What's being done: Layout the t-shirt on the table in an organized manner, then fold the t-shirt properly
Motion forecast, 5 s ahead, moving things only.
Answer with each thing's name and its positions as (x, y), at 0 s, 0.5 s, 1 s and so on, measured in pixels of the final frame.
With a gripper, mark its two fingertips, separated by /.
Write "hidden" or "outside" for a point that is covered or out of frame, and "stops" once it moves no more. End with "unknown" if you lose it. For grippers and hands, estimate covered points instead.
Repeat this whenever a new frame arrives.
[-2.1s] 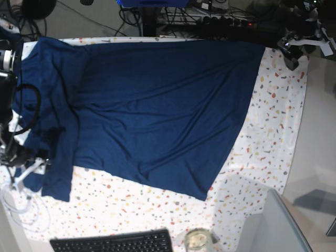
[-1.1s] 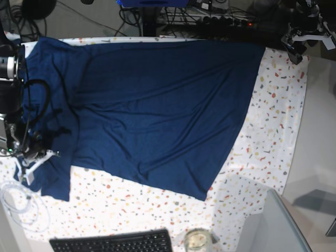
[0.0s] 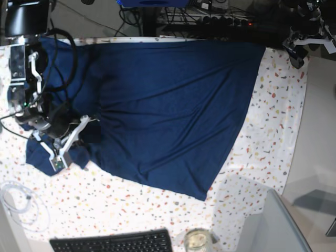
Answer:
robot's right gripper: (82, 147)/(81, 147) (124, 106)/(115, 108) (67, 151)/(49, 147) (67, 153)/(50, 147) (33, 168)/(33, 168) (76, 160)/(67, 160) (126, 122)/(106, 127) (118, 126)/(118, 126) (128, 131)/(128, 131) (161, 86)/(161, 86) (174, 68)/(173, 68)

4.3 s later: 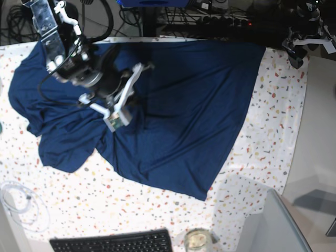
robot's left gripper: (309, 51)/(295, 67) (308, 50)/(294, 66) (308, 50)/(294, 66) (309, 49)/(295, 64) (309, 49)/(295, 65) (313, 51)/(299, 66) (314, 49)/(296, 63) (313, 50)/(296, 63) (303, 69)/(301, 70) (243, 123)/(243, 123) (217, 125)/(217, 125)
robot's right gripper: (139, 107)/(139, 108) (170, 74)/(170, 74) (174, 76)/(156, 86) (151, 106)/(132, 109) (154, 104)/(153, 104) (208, 86)/(207, 87) (231, 73)/(230, 74) (232, 69)/(227, 76) (91, 135)/(89, 136) (16, 129)/(16, 129) (50, 141)/(46, 142)

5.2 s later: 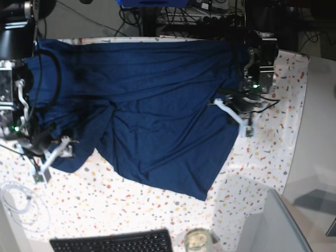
navy blue t-shirt: (136, 108) (136, 108) (136, 109) (136, 111) (134, 115) (134, 115) (135, 112) stops
robot's left gripper: (228, 122)/(228, 122) (255, 120)/(255, 120) (266, 111)/(266, 111) (272, 107)/(272, 107) (272, 104)/(272, 104) (272, 102)/(272, 102) (243, 128)/(243, 128) (209, 140)/(209, 140) (240, 127)/(240, 127) (236, 156)/(236, 156) (226, 155)/(226, 155)
robot's right gripper: (70, 157)/(49, 157) (59, 162)/(38, 156) (58, 156)/(56, 156) (33, 192)/(33, 192) (16, 231)/(15, 231) (25, 233)/(23, 233) (19, 209)/(8, 208) (36, 141)/(35, 141) (34, 134)/(34, 134) (29, 148)/(28, 148) (48, 143)/(48, 143)

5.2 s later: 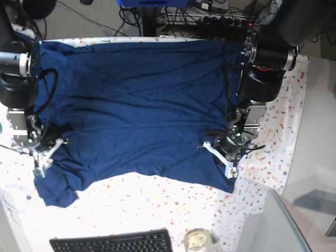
robot's left gripper: (216, 160)/(216, 160) (211, 182)/(211, 182) (260, 159)/(260, 159) (289, 70)/(274, 78) (271, 62)/(256, 70) (258, 61)/(249, 66) (254, 61)/(254, 61) stops
robot's right gripper: (47, 151)/(47, 151) (18, 170)/(18, 170) outside (22, 103)/outside (25, 93)/outside (19, 90)/outside (32, 69)/(8, 59) (36, 74)/(15, 64) (47, 72)/(27, 62) (50, 62)/(34, 54) (50, 65)/(35, 57)

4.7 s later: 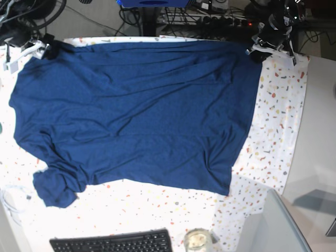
navy blue t-shirt: (134, 115) (134, 115) (134, 115) (134, 113) (134, 112) (133, 114) (131, 121) (131, 125) (131, 129) (131, 132) (131, 132)
robot's left gripper: (255, 61)/(254, 61) (255, 62)/(254, 62) (255, 62)/(255, 62) (258, 63)/(257, 63) (259, 60)/(259, 60) (261, 65)/(260, 65) (258, 83)/(258, 83) (257, 89)/(257, 90) (257, 98)/(256, 98) (256, 103)/(256, 103) (257, 103)/(257, 103)
robot's right gripper: (53, 58)/(37, 50) (46, 65)/(35, 58) (43, 60)/(42, 59) (32, 60)/(31, 59) (26, 56)/(25, 56) (26, 62)/(26, 61) (27, 81)/(26, 80) (35, 98)/(35, 97) (35, 105)/(34, 104) (31, 106)/(31, 105) (34, 116)/(23, 106)

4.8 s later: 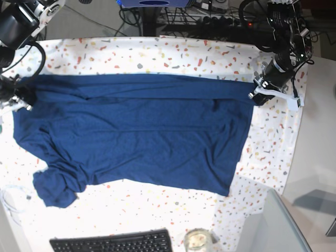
robot's left gripper: (256, 103)/(256, 103) (261, 103)/(254, 107) (270, 107)/(256, 117) (312, 79)/(302, 91) (312, 70)/(302, 83) (312, 71)/(302, 83) (289, 61)/(284, 65) (277, 63)/(277, 63) (278, 63)/(278, 63) (278, 77)/(265, 87) (256, 93)/(253, 96)
robot's right gripper: (31, 106)/(28, 103) (26, 115)/(13, 106) (42, 98)/(28, 91) (48, 96)/(34, 89) (50, 94)/(37, 87) (45, 94)/(41, 91) (42, 100)/(42, 100) (37, 120)/(36, 120) (46, 130)/(38, 125) (53, 116)/(42, 111) (52, 115)/(41, 111)

